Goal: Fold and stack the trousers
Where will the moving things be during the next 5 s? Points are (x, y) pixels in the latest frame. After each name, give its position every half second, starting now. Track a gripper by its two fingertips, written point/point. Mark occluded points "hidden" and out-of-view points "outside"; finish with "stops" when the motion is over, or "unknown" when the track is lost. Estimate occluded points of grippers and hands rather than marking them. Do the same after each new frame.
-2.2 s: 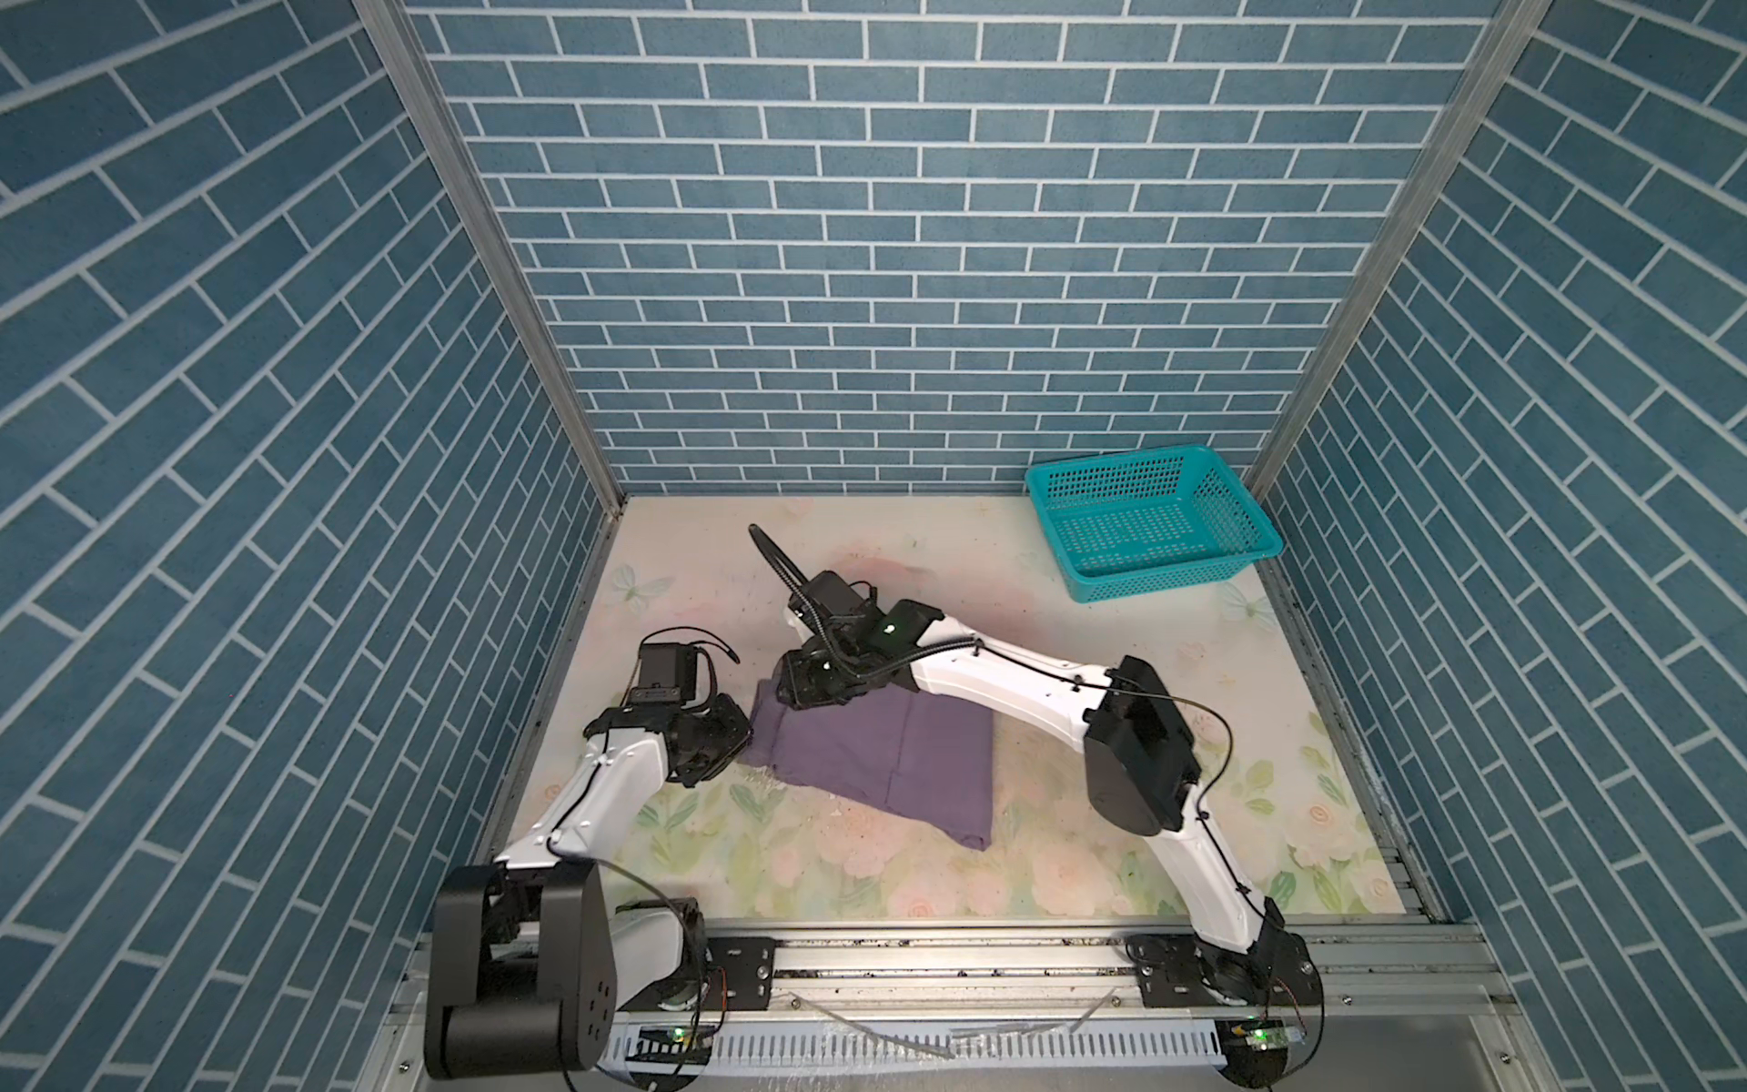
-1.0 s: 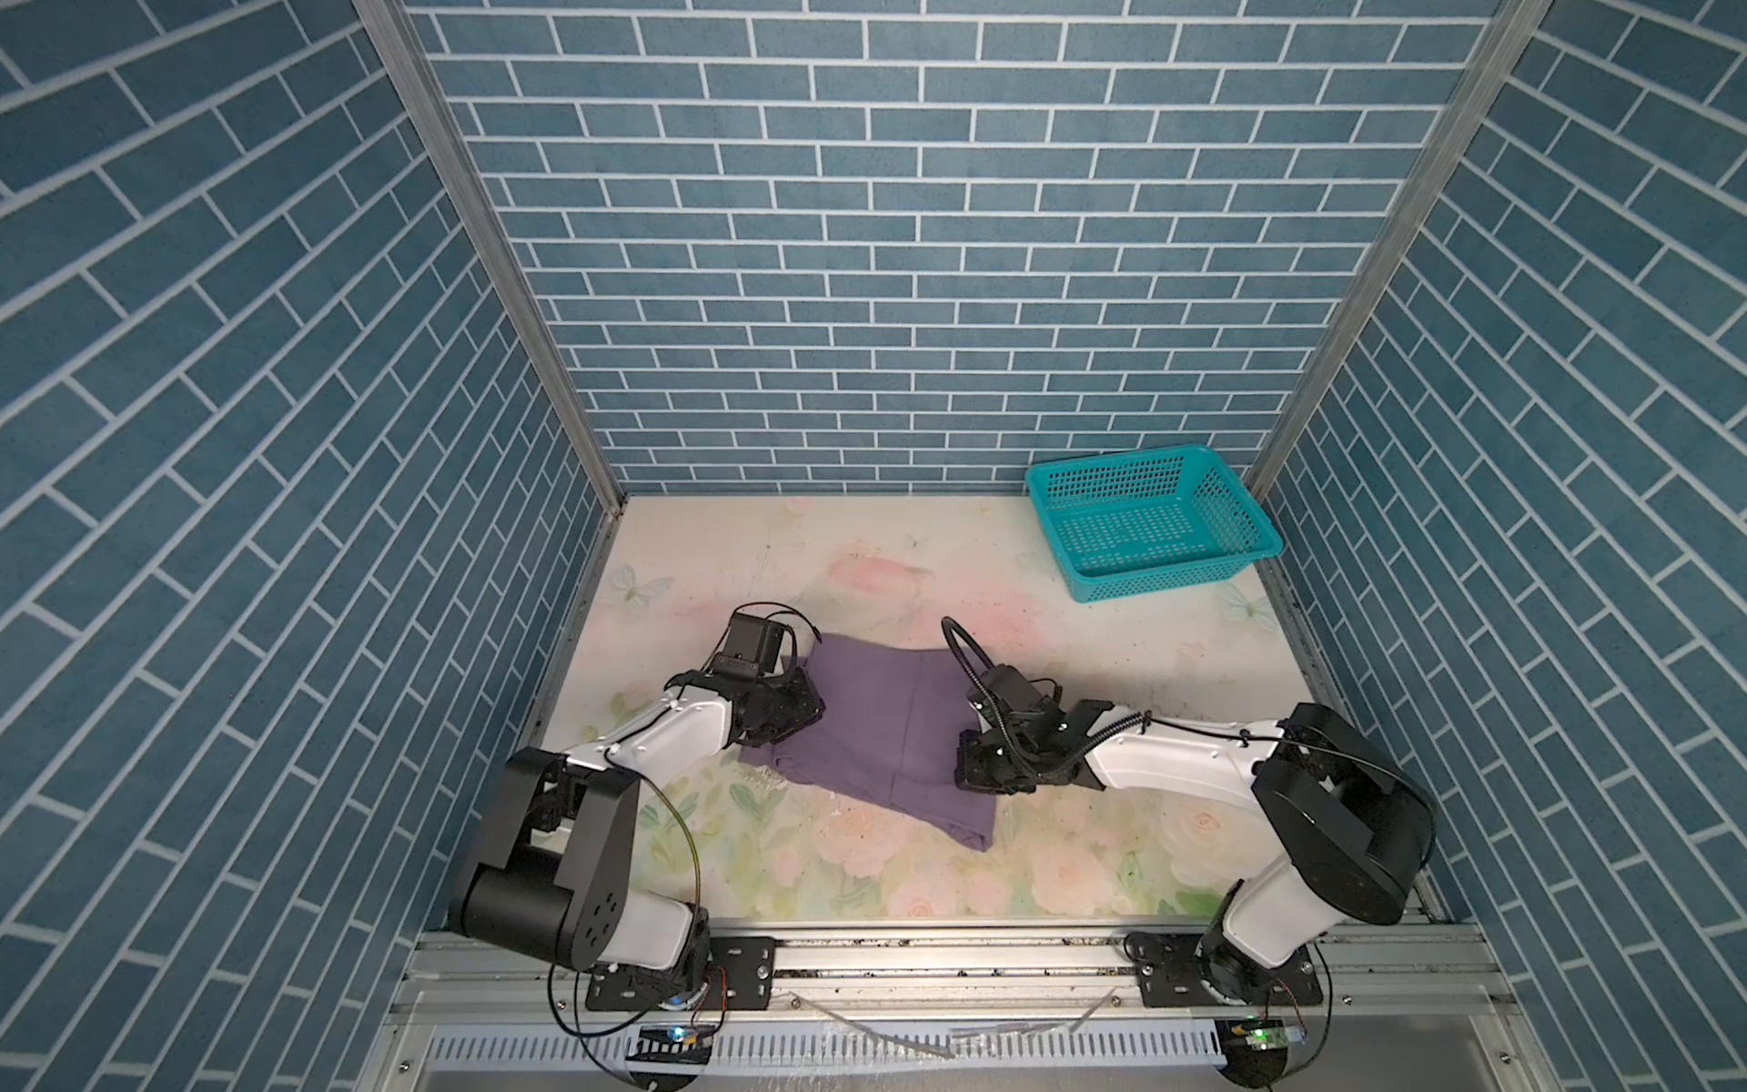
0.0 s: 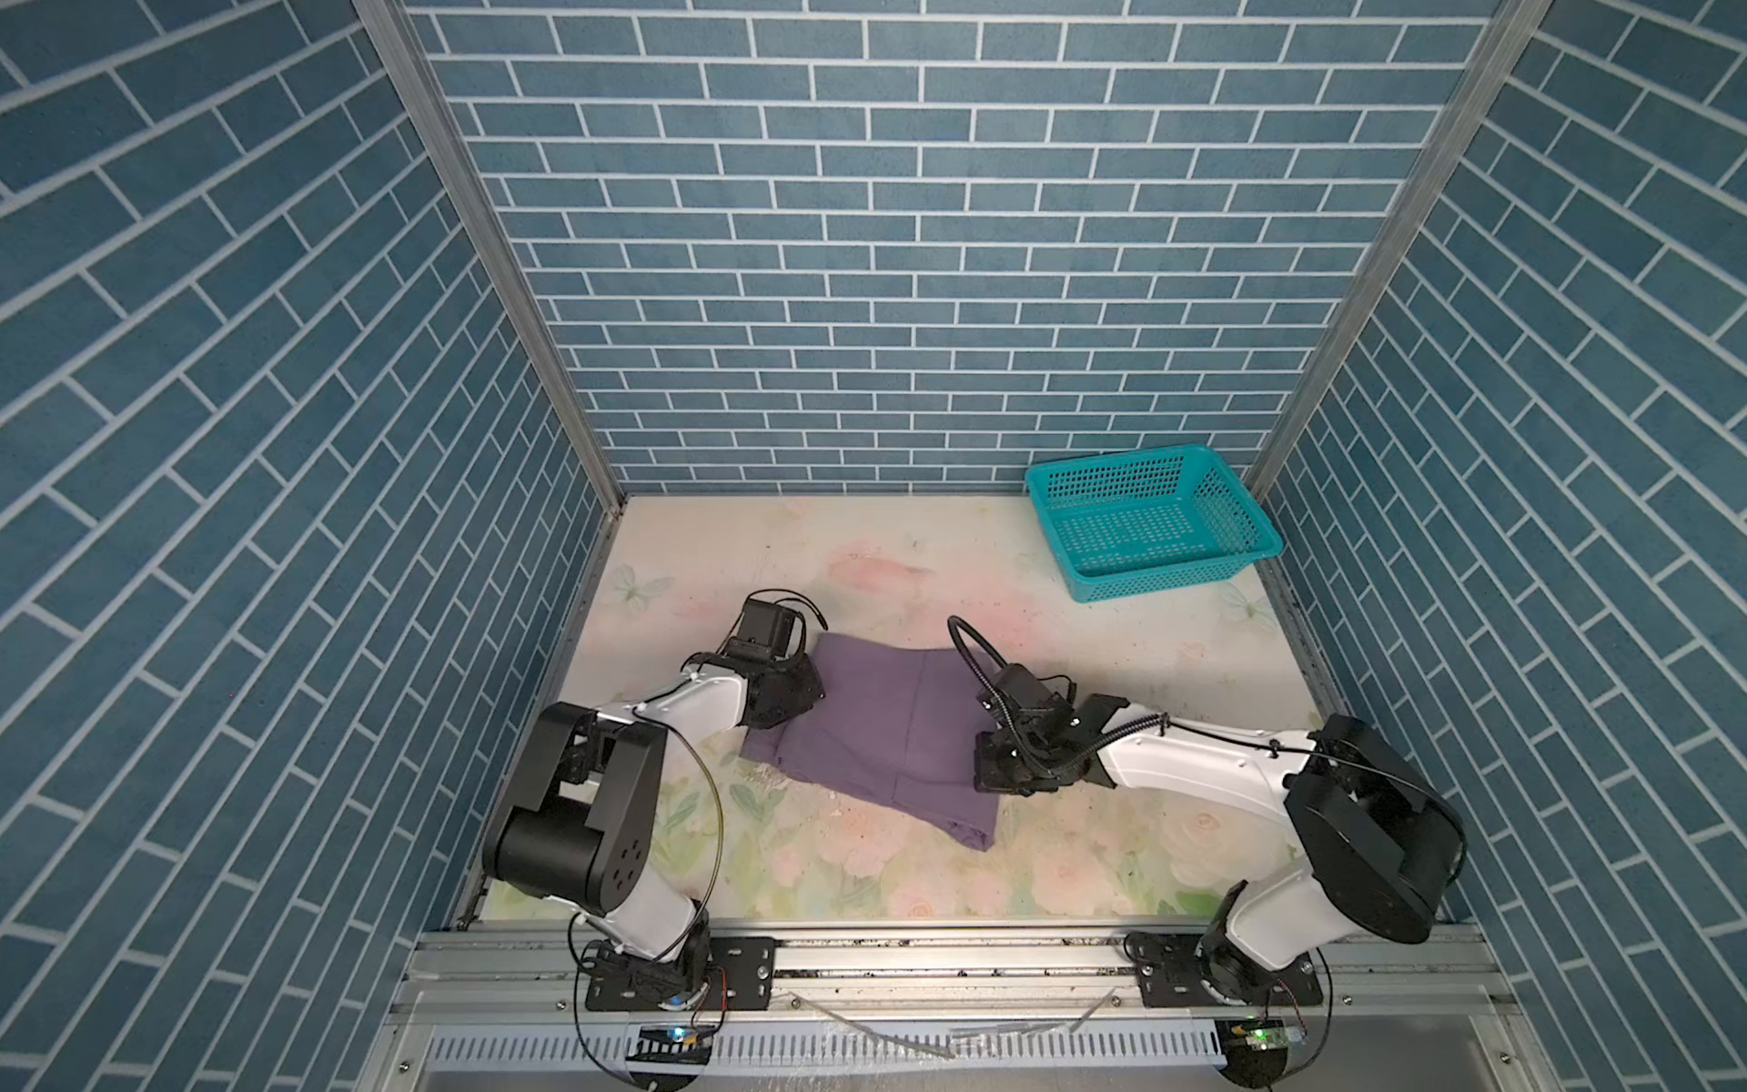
purple folded trousers: (879, 729) (878, 725) (872, 735) (871, 737) (871, 737) (871, 737) (864, 726) (849, 703) (843, 697) (833, 683) (817, 653)
robot's left gripper: (810, 695)/(811, 694) (794, 669)/(796, 667) (736, 702)/(768, 681) (785, 685)/(807, 674) (787, 711)/(806, 702) (757, 698)/(784, 686) (761, 738)/(784, 727) (726, 700)/(745, 688) (746, 667)/(770, 655) (810, 717)/(834, 708) (777, 657)/(794, 644)
robot's right gripper: (982, 775)/(983, 775) (987, 774)/(990, 775) (982, 764)/(1000, 766) (952, 788)/(953, 788) (978, 790)/(978, 790) (986, 728)/(987, 728) (972, 747)/(976, 747) (926, 700)/(927, 700) (969, 663)/(971, 663) (1052, 663)/(1069, 664) (1063, 663)/(1085, 666)

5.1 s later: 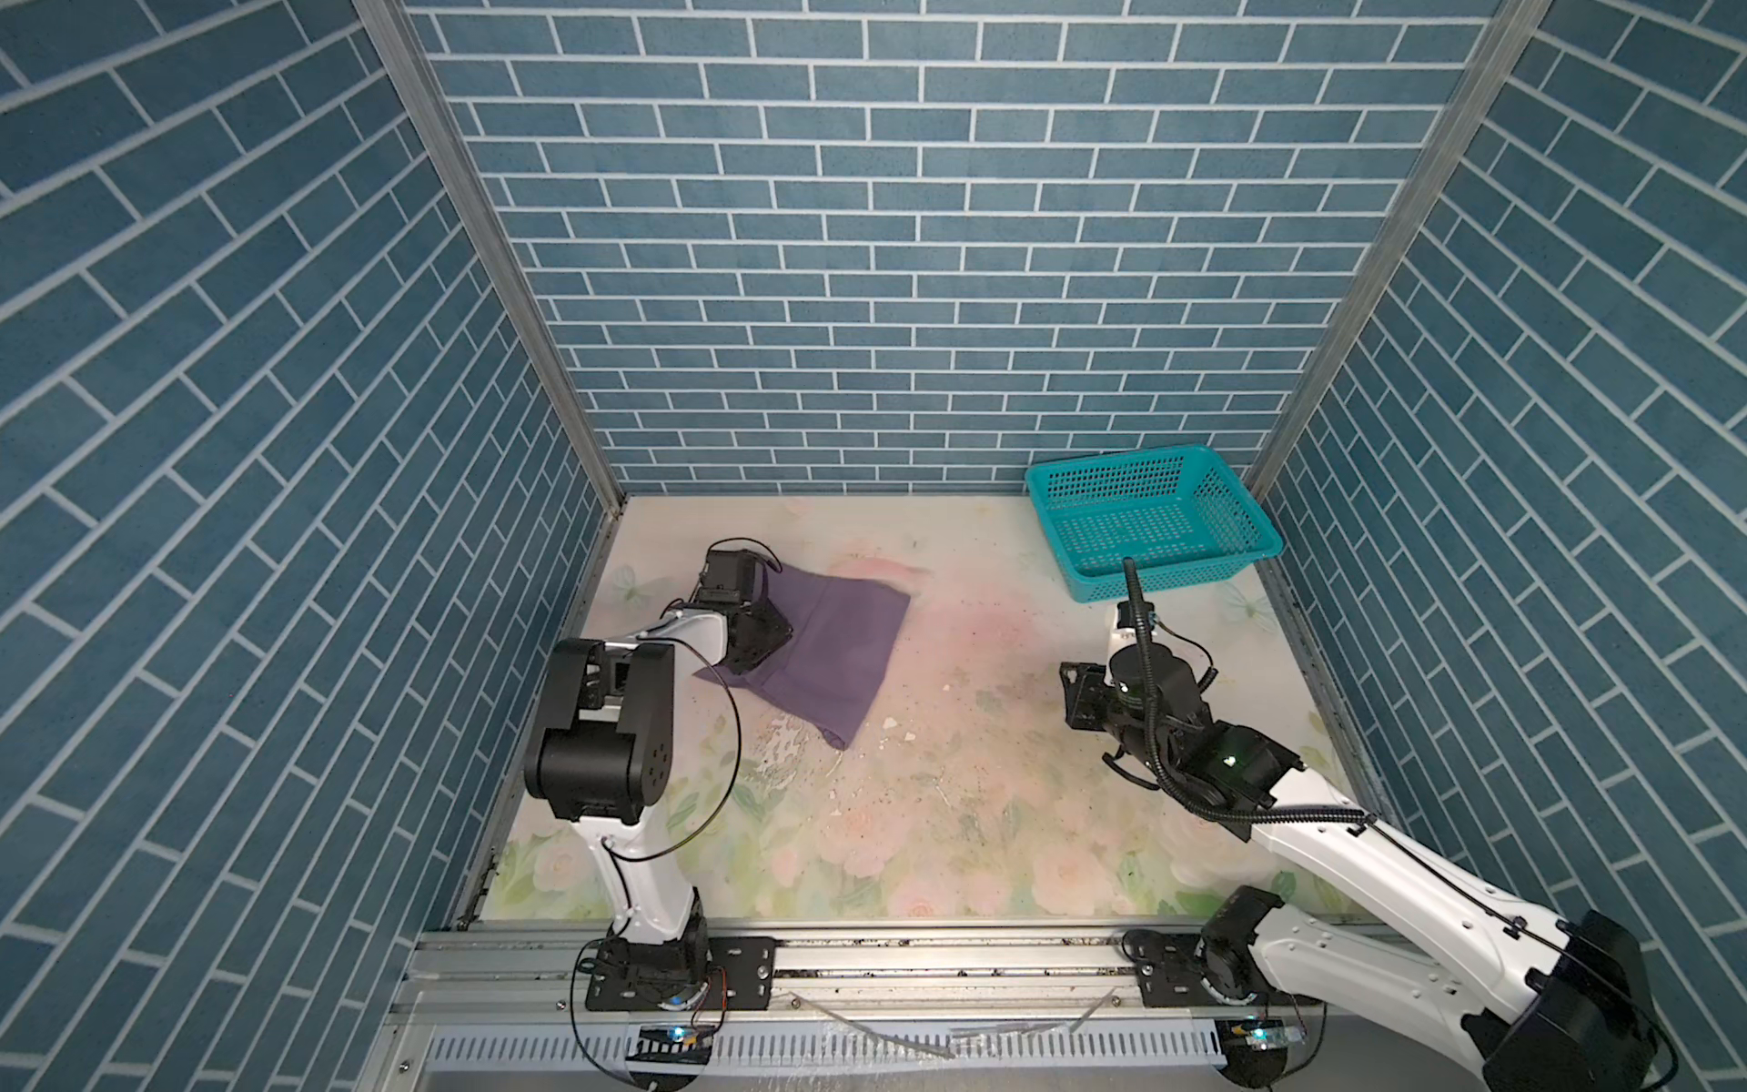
purple folded trousers: (813, 647) (797, 635) (786, 631) (777, 620) (739, 577) (723, 568) (720, 566) (703, 555) stops
robot's left gripper: (767, 646)/(784, 633) (756, 642)/(772, 629) (819, 644)/(842, 641) (847, 666)/(860, 664) (803, 603)/(814, 597) (792, 597)/(809, 587) (821, 625)/(821, 624) (802, 610)/(802, 610) (811, 604)/(817, 600) (750, 547)/(808, 517) (655, 619)/(727, 588)
robot's right gripper: (1063, 666)/(1084, 669) (1058, 667)/(1090, 671) (1043, 667)/(1108, 677) (1055, 673)/(1121, 684) (1047, 683)/(1115, 691) (1044, 680)/(1112, 689) (1046, 672)/(1112, 683) (1047, 677)/(1115, 688) (1056, 671)/(1124, 683) (1093, 620)/(1169, 629) (1207, 607)/(1299, 623)

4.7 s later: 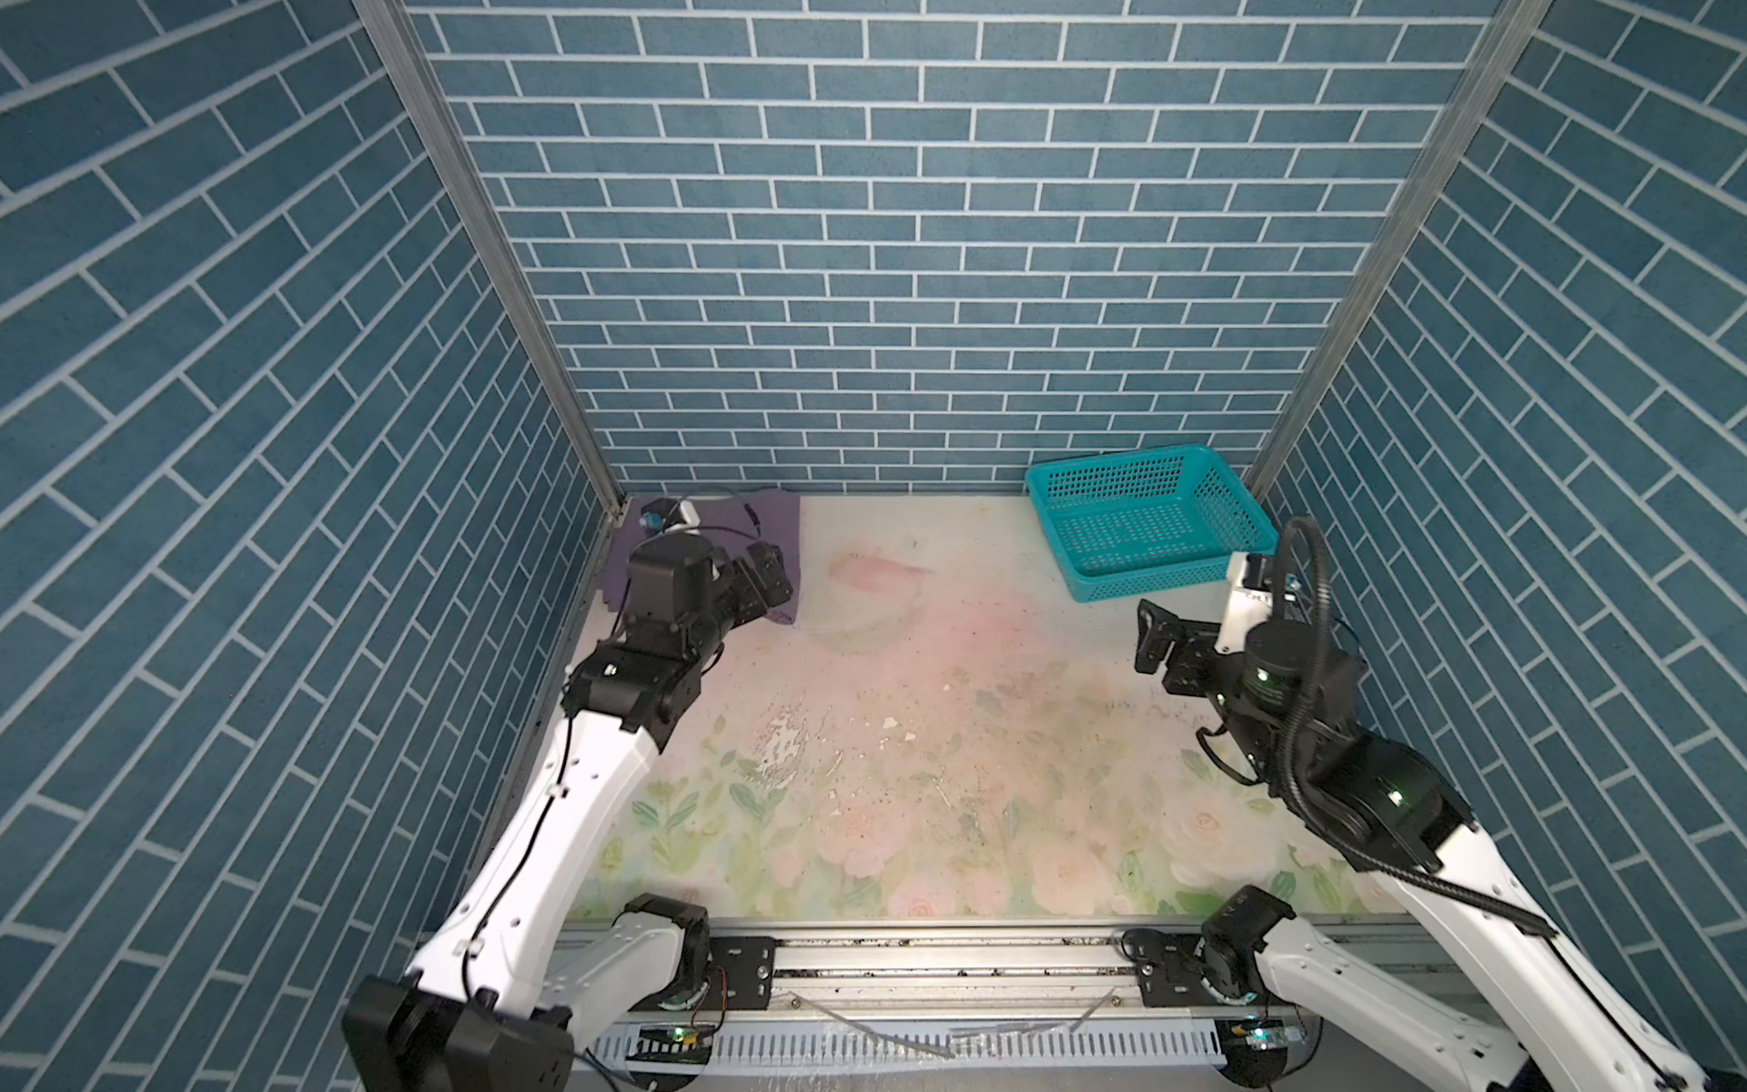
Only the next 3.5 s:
robot's left gripper: (712, 579)/(778, 550) (650, 651)/(723, 622) (633, 674)/(705, 651) (653, 655)/(723, 643) (661, 639)/(729, 630) stops
robot's right gripper: (1144, 603)/(1226, 613) (1173, 636)/(1264, 639) (1176, 676)/(1261, 687) (1217, 685)/(1298, 712) (1239, 692)/(1311, 727) (1226, 660)/(1289, 692) (1176, 632)/(1233, 644) (1181, 655)/(1244, 671)

